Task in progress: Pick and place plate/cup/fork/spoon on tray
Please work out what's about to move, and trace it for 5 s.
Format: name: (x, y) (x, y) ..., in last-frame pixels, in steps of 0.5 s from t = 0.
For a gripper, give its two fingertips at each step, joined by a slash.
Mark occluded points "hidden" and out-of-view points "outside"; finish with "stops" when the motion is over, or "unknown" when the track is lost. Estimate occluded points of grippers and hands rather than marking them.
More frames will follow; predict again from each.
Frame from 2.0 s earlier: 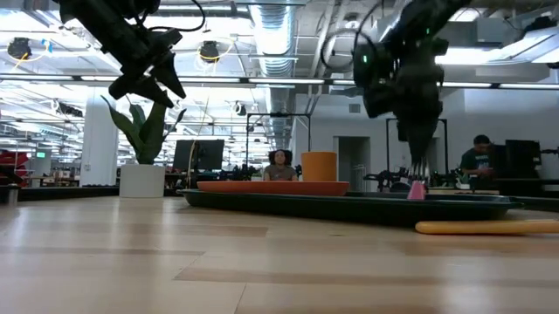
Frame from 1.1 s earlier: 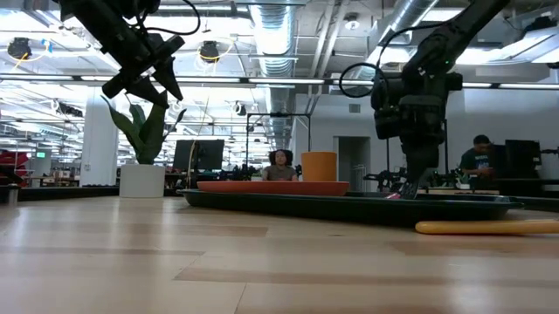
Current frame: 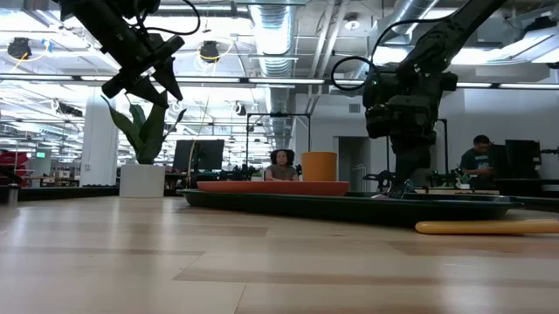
spoon with wooden handle: (524, 227) (524, 227) (524, 227) (524, 227) (524, 227) (524, 227) (524, 227) (521, 227) (506, 221) (479, 185) (452, 149)
robot's right gripper: (397, 180)/(397, 180) (394, 179)/(394, 180) (391, 181)/(392, 183) (390, 180)/(392, 183) (457, 120)/(460, 127) outside outside outside outside outside (504, 100)/(504, 100)

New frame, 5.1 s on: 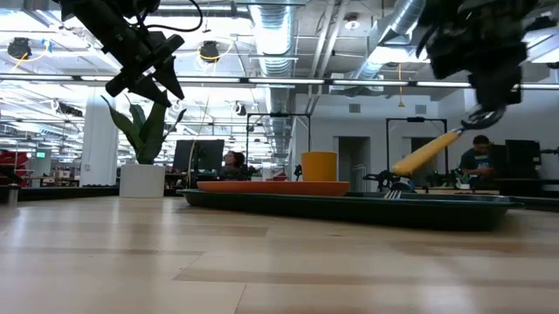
spoon with wooden handle: (446, 142) (462, 176) (428, 187) (419, 191) (418, 191) (417, 194) (419, 197) stops
robot's left gripper: (171, 105)/(182, 99) (169, 106)/(180, 100) (169, 106)/(180, 100) (168, 106)/(180, 100) (168, 106)/(180, 100) (168, 106)/(180, 100) (168, 106)/(180, 100) (168, 106)/(179, 100) (168, 106)/(179, 100) (168, 106)/(179, 100) (182, 95)/(192, 87)
robot's right gripper: (488, 106)/(488, 106) (470, 150)/(470, 150) (441, 167)/(441, 167) (432, 179)/(432, 179) (430, 180)/(430, 180) (428, 180)/(428, 182) (425, 183)/(426, 188) (419, 184)/(420, 189) (419, 182)/(421, 191) (420, 179)/(423, 191) (387, 96)/(390, 112)

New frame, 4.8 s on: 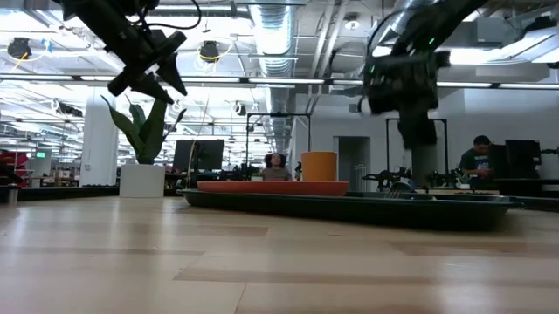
robot's left gripper: (173, 103)/(184, 96) (181, 94)/(192, 87) (200, 47)/(203, 34) (172, 61)/(172, 44) (156, 82)/(158, 67) (153, 100)/(153, 85) stops
robot's right gripper: (404, 137)/(407, 152) (387, 39)/(384, 57) (434, 2)/(422, 23) (447, 3)/(434, 25) (444, 25)/(433, 44) (438, 41)/(429, 57) (433, 82)/(427, 96) (433, 86)/(427, 100) stops

